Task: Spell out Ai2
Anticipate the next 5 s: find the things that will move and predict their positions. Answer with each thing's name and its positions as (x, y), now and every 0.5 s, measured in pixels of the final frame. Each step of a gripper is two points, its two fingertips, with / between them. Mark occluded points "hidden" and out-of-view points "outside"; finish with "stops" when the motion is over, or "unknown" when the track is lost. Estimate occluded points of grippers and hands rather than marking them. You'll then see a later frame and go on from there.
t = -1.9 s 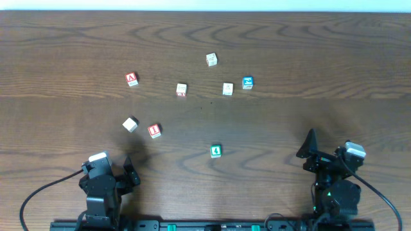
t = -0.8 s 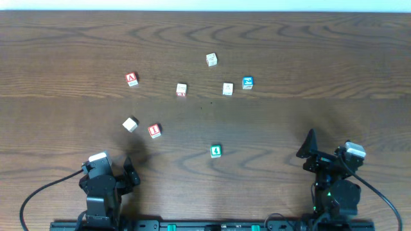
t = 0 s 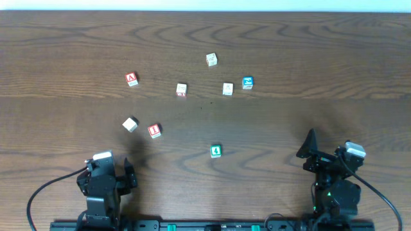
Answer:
left gripper: (86, 164)/(126, 158) (68, 136)/(115, 133) (45, 103)/(106, 101) (122, 82)/(135, 103) (123, 110)/(152, 108) (137, 129)/(173, 124) (138, 145)/(170, 149) (139, 140)/(168, 152) (143, 132)/(172, 145) (145, 126)/(170, 139) (147, 127)/(165, 137)
right gripper: (313, 128)/(348, 141) (318, 121)/(359, 131) (325, 107)/(372, 112) (304, 113)/(319, 93) (296, 117)/(304, 93) (297, 120)/(305, 96) (299, 124)/(307, 99) stops

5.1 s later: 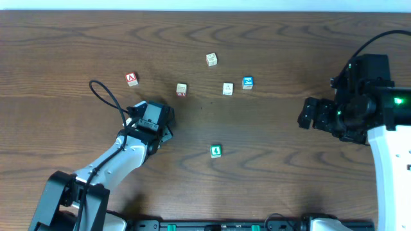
left gripper: (147, 128)/(164, 137) (150, 129)/(160, 134) (153, 124)/(164, 128) (166, 97)/(177, 99) (182, 96)/(193, 98) (195, 98)/(206, 99) (209, 100)/(220, 101) (205, 98)/(216, 99) stops

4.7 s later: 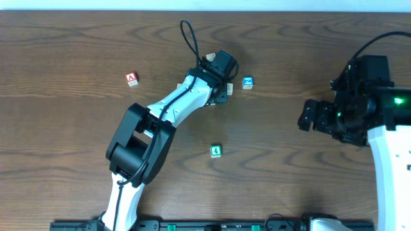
left gripper: (204, 98)/(218, 99) (204, 97)/(219, 98) (175, 92)/(194, 89) (141, 86)/(165, 79) (116, 82)/(144, 72) (119, 84)/(146, 72) (120, 85)/(146, 73) (120, 85)/(146, 74) (122, 84)/(143, 75) (124, 83)/(141, 76) (126, 82)/(139, 77)
right gripper: (300, 127)/(307, 102) (300, 128)/(308, 102) (301, 127)/(308, 102) (301, 127)/(308, 101) (299, 128)/(306, 103) (293, 136)/(299, 112) (290, 136)/(297, 113) stops

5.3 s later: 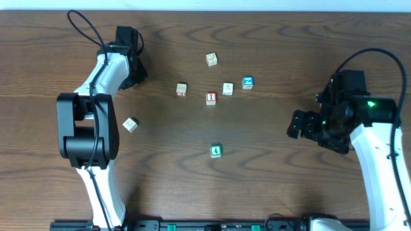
left gripper: (127, 81)/(137, 77) (130, 77)/(140, 73) (155, 72)/(166, 72) (178, 83)/(189, 84) (191, 93)/(202, 94) (194, 98)/(205, 98) (193, 101)/(204, 101) (193, 103)/(204, 103) (192, 103)/(204, 104) (191, 106)/(200, 107) (192, 110)/(198, 110)

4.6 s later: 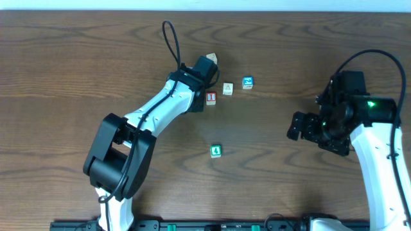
left gripper: (191, 107)/(198, 108) (193, 110)/(198, 111) (194, 111)/(199, 111) (195, 108)/(200, 109) (194, 106)/(198, 106) (192, 103)/(196, 104) (191, 105)/(196, 106) (191, 107)/(195, 108) (187, 101)/(191, 102) stops

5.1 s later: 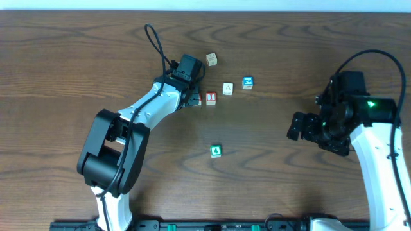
left gripper: (189, 99)/(192, 100) (191, 99)/(194, 100) (193, 99)/(197, 100) (194, 99)/(197, 100) (189, 100)/(193, 101) (175, 85)/(180, 88) (162, 83)/(166, 89) (157, 94)/(161, 100) (157, 97)/(161, 103) stops
right gripper: (289, 137)/(296, 114) (289, 137)/(296, 114) (289, 137)/(296, 114) (289, 137)/(296, 114) (289, 135)/(296, 113) (307, 134)/(293, 108) (300, 125)/(277, 90) (272, 106)/(258, 67) (256, 98)/(249, 61) (251, 97)/(245, 65) (249, 95)/(244, 69)

